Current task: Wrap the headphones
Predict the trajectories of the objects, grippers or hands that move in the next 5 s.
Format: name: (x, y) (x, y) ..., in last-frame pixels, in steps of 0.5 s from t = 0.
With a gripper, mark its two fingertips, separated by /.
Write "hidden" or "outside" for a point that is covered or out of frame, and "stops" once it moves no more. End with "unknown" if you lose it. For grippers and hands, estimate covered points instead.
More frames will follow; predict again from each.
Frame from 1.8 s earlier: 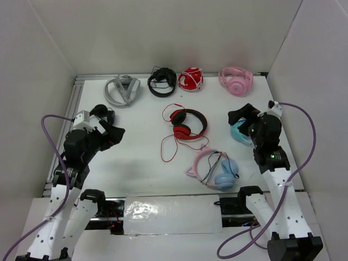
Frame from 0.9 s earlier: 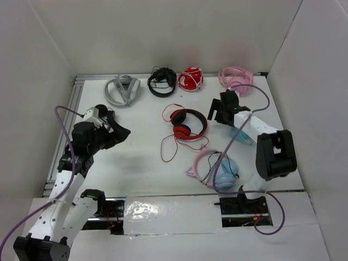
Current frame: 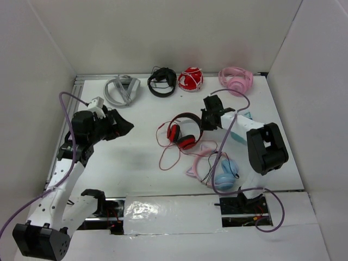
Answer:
red and black wired headphones: (183, 133) (169, 146) (170, 149) (169, 150) (166, 143) (164, 133) (158, 119) (151, 104) (147, 93) (143, 85) (144, 82)
robot's left gripper: (118, 129)/(133, 125) (137, 131)/(149, 131) (147, 137)/(158, 141) (151, 142)/(158, 145) (151, 143)/(155, 145) (147, 127)/(153, 128) (144, 126)/(150, 127) (132, 101)/(139, 101) (129, 96)/(136, 94) (124, 89)/(131, 87) (122, 83)/(128, 81)
robot's right gripper: (202, 129)/(202, 129) (175, 117)/(175, 117) (169, 129)/(169, 129) (166, 127)/(166, 127) (162, 129)/(163, 124) (156, 112)/(164, 101) (167, 111)/(184, 99) (187, 135)/(205, 130) (170, 150)/(185, 141) (168, 144)/(184, 136) (156, 144)/(172, 132)

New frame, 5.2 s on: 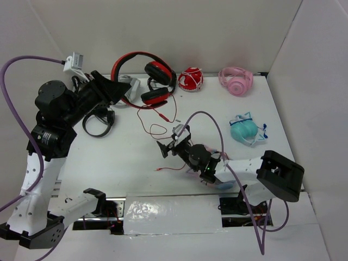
red and black wired headphones: (145, 81) (149, 87) (144, 89) (133, 90) (131, 90) (123, 85) (135, 103) (150, 122) (157, 130) (159, 133) (157, 128)
robot's left gripper: (124, 85)/(130, 84) (128, 89)/(134, 88) (124, 90)/(130, 88) (110, 93)/(116, 89) (113, 95)/(119, 91) (106, 90)/(112, 84) (113, 106)/(120, 100) (135, 113)/(142, 114) (141, 114)/(147, 116) (144, 119)/(151, 120) (140, 123)/(146, 120)
robot's right gripper: (157, 141)/(172, 128) (147, 132)/(148, 130) (173, 138)/(173, 138) (183, 133)/(183, 133) (176, 129)/(176, 129) (176, 149)/(176, 149) (169, 146)/(169, 146) (186, 115)/(186, 115) (166, 114)/(166, 114) (154, 115)/(154, 115) (143, 122)/(143, 122)

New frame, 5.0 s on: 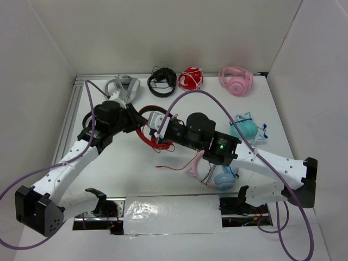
red and black wired headphones: (157, 128) (153, 130) (143, 121) (143, 117) (156, 132) (160, 140) (159, 151) (160, 151) (160, 150) (161, 149) (157, 157)
robot's left gripper: (140, 122)/(147, 120) (135, 132)/(140, 126) (123, 122)/(128, 116) (123, 118)/(128, 113) (138, 117)/(144, 118) (148, 124)/(153, 129) (151, 133)/(153, 140) (149, 132)/(152, 138) (148, 131)/(152, 136) (150, 129)/(153, 134) (151, 129)/(151, 136)
robot's right gripper: (143, 121)/(143, 121) (140, 135)/(140, 135) (164, 139)/(164, 139) (154, 146)/(154, 146) (165, 103)/(165, 103) (167, 106)/(167, 106) (184, 100)/(184, 99) (197, 101)/(197, 101) (199, 102)/(199, 102) (179, 107)/(180, 107) (150, 117)/(151, 115)

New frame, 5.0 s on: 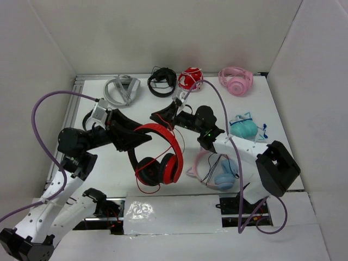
red and black wired headphones: (157, 157) (155, 148) (155, 120) (153, 79) (146, 77) (145, 90) (152, 112) (156, 133) (156, 159) (156, 159) (157, 142)
robot's left gripper: (151, 129)/(151, 136) (147, 119)/(147, 126) (140, 92)/(141, 96) (133, 80)/(135, 74) (123, 76)/(129, 71) (123, 87)/(130, 84) (138, 106)/(145, 107) (143, 116)/(148, 121) (154, 137)/(155, 145) (156, 131)/(156, 138) (145, 118)/(148, 121)
robot's right gripper: (150, 117)/(151, 115) (134, 128)/(135, 126) (136, 140)/(136, 140) (140, 167)/(140, 167) (152, 161)/(152, 161) (185, 139)/(185, 139) (187, 113)/(187, 113) (178, 103)/(178, 103) (174, 104)/(176, 102) (157, 118)/(158, 115) (177, 120)/(192, 111)

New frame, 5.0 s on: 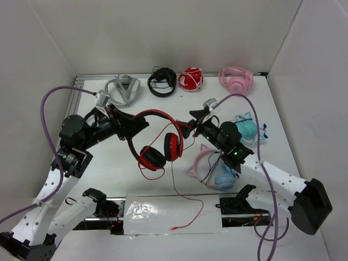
red and black wired headphones: (157, 142) (156, 131) (153, 113) (152, 110) (147, 105) (145, 101) (142, 96) (143, 106) (155, 133) (159, 148) (160, 149)
robot's left gripper: (145, 119)/(149, 122) (140, 113)/(144, 114) (133, 100)/(138, 99) (131, 99)/(136, 98) (125, 98)/(130, 95) (124, 97)/(128, 93) (122, 97)/(125, 91) (124, 108)/(128, 103) (138, 123)/(143, 122) (146, 136)/(150, 137) (144, 138)/(148, 140)
robot's right gripper: (176, 121)/(189, 112) (205, 108)/(221, 110) (177, 167)/(192, 161) (162, 186)/(175, 174) (144, 188)/(156, 175) (146, 199)/(151, 192) (150, 191)/(150, 191) (156, 147)/(156, 147) (191, 81)/(191, 81) (183, 66)/(183, 66) (203, 56)/(203, 56)

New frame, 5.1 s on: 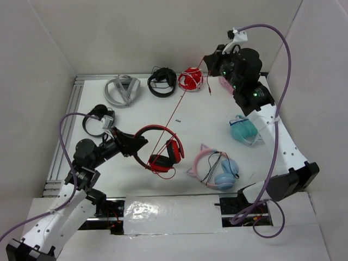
red and black wired headphones: (160, 150) (158, 150) (158, 149) (158, 137) (151, 108) (147, 106) (152, 114) (158, 125) (162, 135) (166, 141) (169, 144)
robot's left gripper: (144, 138)/(148, 140) (142, 139)/(146, 139) (143, 135)/(147, 136) (145, 121)/(147, 122) (133, 107)/(135, 102) (126, 110)/(129, 104) (132, 106)/(137, 101) (137, 115)/(144, 113) (148, 121)/(155, 122) (155, 129)/(160, 131) (158, 135)/(163, 136)
robot's right gripper: (206, 57)/(206, 57) (216, 71)/(216, 71) (204, 83)/(204, 83) (160, 116)/(160, 116) (147, 140)/(147, 140) (150, 149)/(150, 149) (165, 150)/(165, 150) (169, 149)/(169, 149) (165, 137)/(165, 137) (167, 138)/(167, 138) (174, 136)/(174, 134)

